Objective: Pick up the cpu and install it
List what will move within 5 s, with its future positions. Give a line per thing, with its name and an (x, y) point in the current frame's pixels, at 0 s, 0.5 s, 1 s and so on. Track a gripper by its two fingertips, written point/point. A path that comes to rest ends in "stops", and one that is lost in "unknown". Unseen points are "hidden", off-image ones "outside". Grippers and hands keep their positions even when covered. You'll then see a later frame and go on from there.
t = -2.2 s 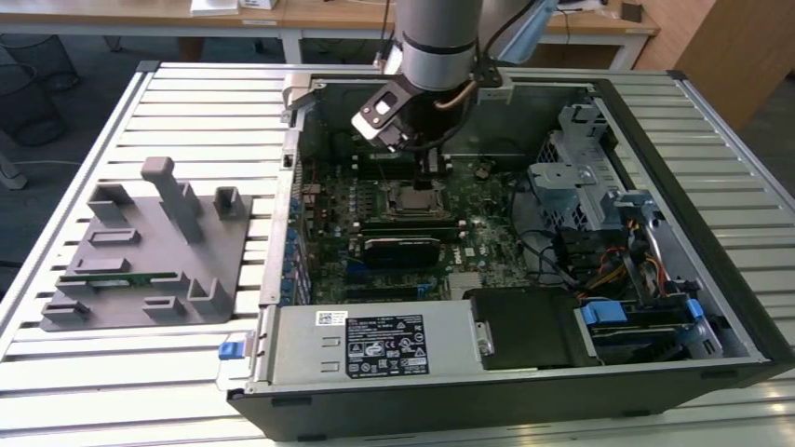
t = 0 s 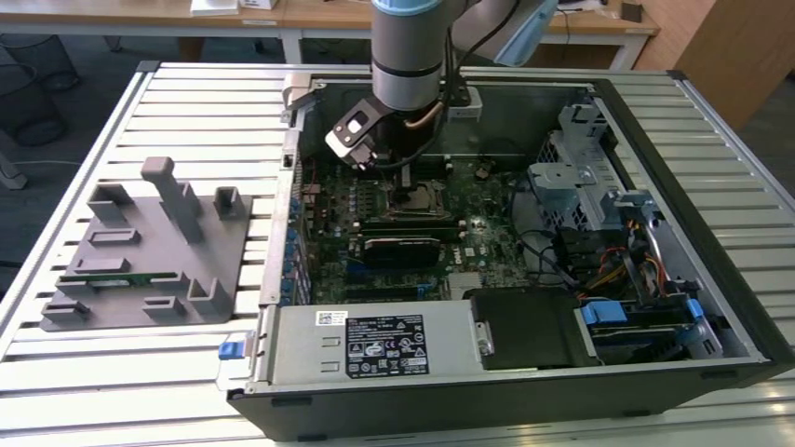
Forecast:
gripper: (400, 205)/(400, 205) (400, 205)/(400, 204) (400, 202)/(400, 202) (400, 204)/(400, 204) (401, 206)/(401, 205) (404, 206)/(404, 206) (404, 203)/(404, 203) (405, 197)/(404, 196) (405, 190)/(405, 190) (404, 193)/(404, 192) (400, 197)/(400, 196)

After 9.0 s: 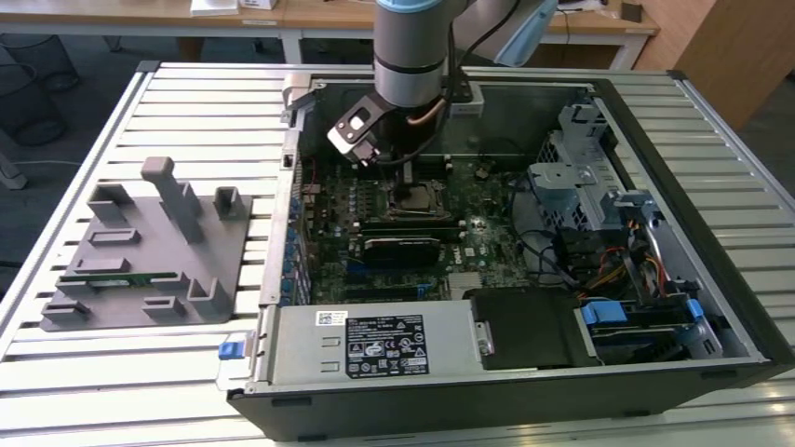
gripper: (402, 200)/(402, 200) (402, 195)/(402, 195) (403, 193)/(402, 192) (408, 194)/(408, 193) (414, 194)/(413, 193) (420, 193)/(420, 193) (421, 192)/(420, 192) (422, 183)/(422, 183) (423, 172)/(423, 172) (424, 163)/(424, 163) (424, 163)/(424, 163)

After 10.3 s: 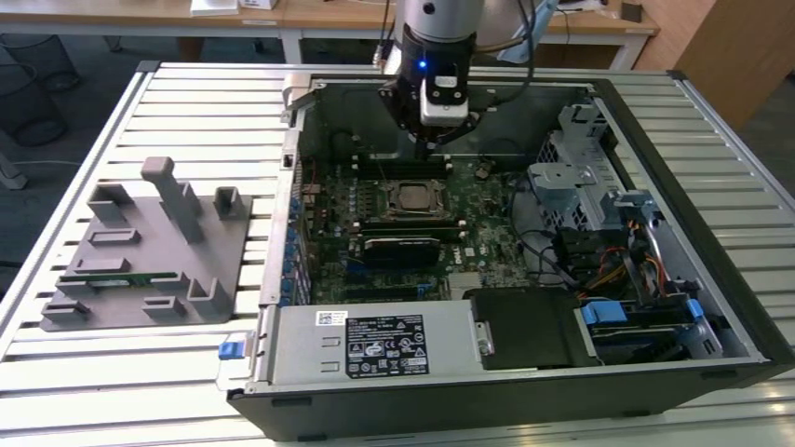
gripper: (422, 164)/(421, 164) (421, 165)/(421, 165) (421, 165)/(421, 165) (421, 165)/(421, 165) (421, 166)/(420, 166) (421, 166)/(420, 166) (420, 166)/(420, 166) (420, 167)/(420, 167) (418, 167)/(417, 167) (407, 167)/(407, 167) (393, 168)/(393, 168)

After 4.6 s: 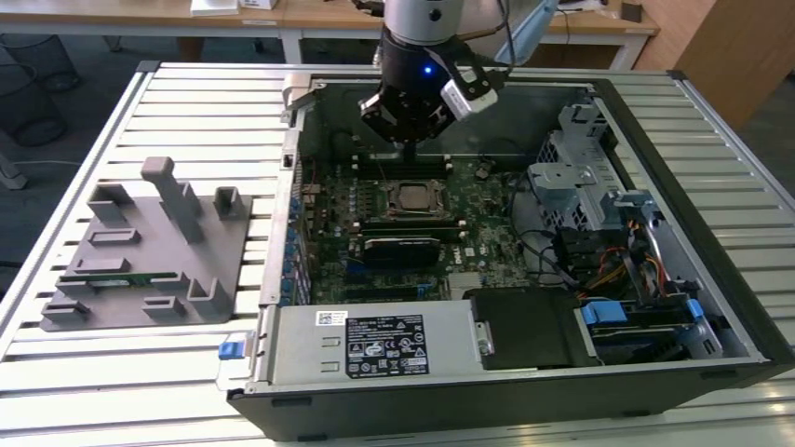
gripper: (405, 167)/(404, 167) (391, 168)/(390, 168) (379, 168)/(379, 168) (371, 169)/(371, 169) (369, 167)/(368, 167) (366, 164)/(366, 164) (365, 163)/(365, 163) (368, 162)/(368, 162) (380, 161)/(380, 161) (395, 160)/(395, 160) (398, 161)/(397, 161)

